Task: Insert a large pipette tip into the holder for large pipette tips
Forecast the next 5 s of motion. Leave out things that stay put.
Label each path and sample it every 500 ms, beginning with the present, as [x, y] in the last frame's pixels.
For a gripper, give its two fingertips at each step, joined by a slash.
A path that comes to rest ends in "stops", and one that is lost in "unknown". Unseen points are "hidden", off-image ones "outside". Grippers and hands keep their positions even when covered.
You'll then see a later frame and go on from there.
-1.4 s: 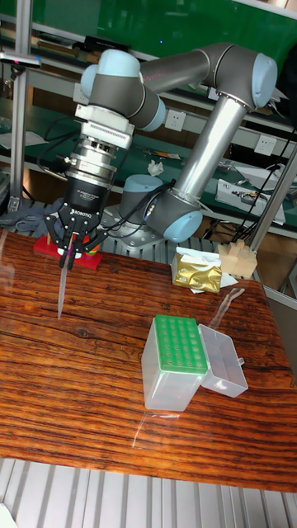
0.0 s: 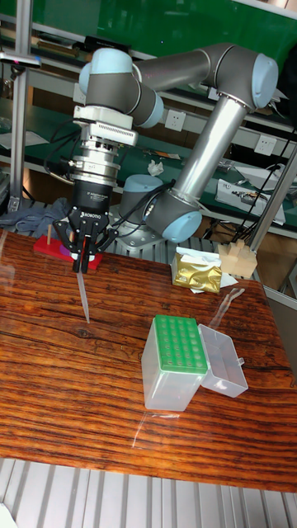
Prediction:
large translucent pipette tip: [83, 291] [100, 291] [117, 291] [132, 291] [145, 290] [150, 291] [154, 291] [154, 292] [155, 294] [160, 297] [167, 300]
black two-finger gripper: [76, 271]/[84, 272] [94, 270]/[102, 271] [112, 269]/[120, 270] [128, 268]/[136, 270] [142, 268]/[150, 270] [147, 269]/[155, 271] [150, 270]/[158, 272] [150, 271]/[158, 273] [153, 273]/[160, 275] [157, 274]/[164, 276] [163, 275]/[171, 277]

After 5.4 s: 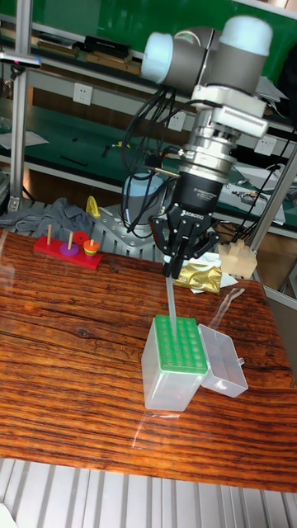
large translucent pipette tip: [171, 302] [175, 297] [179, 293] [173, 289] [167, 284] [153, 271] [141, 261] [131, 253] [131, 259] [134, 266] [139, 271]
black two-finger gripper: [166, 276]/[175, 278] [170, 271]/[179, 273] [173, 265]/[182, 268] [166, 261]/[174, 264] [159, 256]/[165, 260] [148, 244]/[152, 248] [139, 234]/[142, 238] [132, 227]/[134, 231] [132, 232]/[133, 236] [134, 239]/[135, 243] [139, 245]/[140, 250]

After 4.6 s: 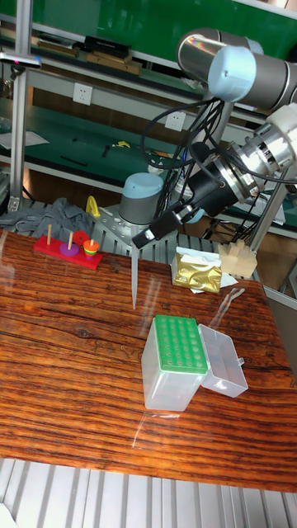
large translucent pipette tip: [135, 267] [141, 272] [147, 278] [151, 277] [154, 273] [158, 271] [166, 270] [173, 269] [179, 279] [180, 290] [181, 300]
black two-finger gripper: [135, 241]/[135, 245] [140, 247]/[141, 251] [145, 252]/[146, 257] [149, 252]/[150, 256] [153, 247]/[154, 251] [159, 244]/[160, 249] [169, 244]/[170, 248] [180, 243]/[180, 248] [185, 253]/[186, 258] [185, 265]/[186, 270] [185, 275]/[187, 280]

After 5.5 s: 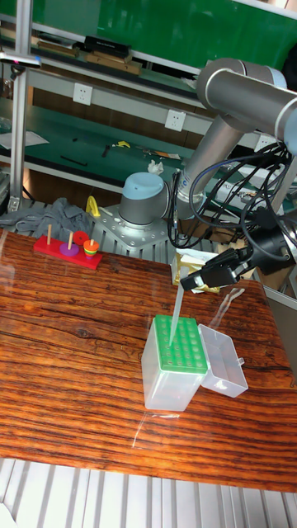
large translucent pipette tip: [178, 306] [177, 308] [175, 312] [171, 318] [165, 332] [158, 351] [154, 363] stops
clear pipette tip holder with green rack: [187, 363] [187, 363] [186, 363] [184, 364] [181, 364] [179, 364] stops
black two-finger gripper: [182, 281]/[183, 286] [181, 284]/[182, 289] [178, 288]/[180, 293] [174, 295]/[176, 300] [171, 299]/[172, 305] [169, 299]/[168, 309] [177, 300]/[177, 311] [202, 302]/[204, 310] [227, 304]/[231, 309] [245, 307]/[250, 312] [268, 313]/[271, 317]

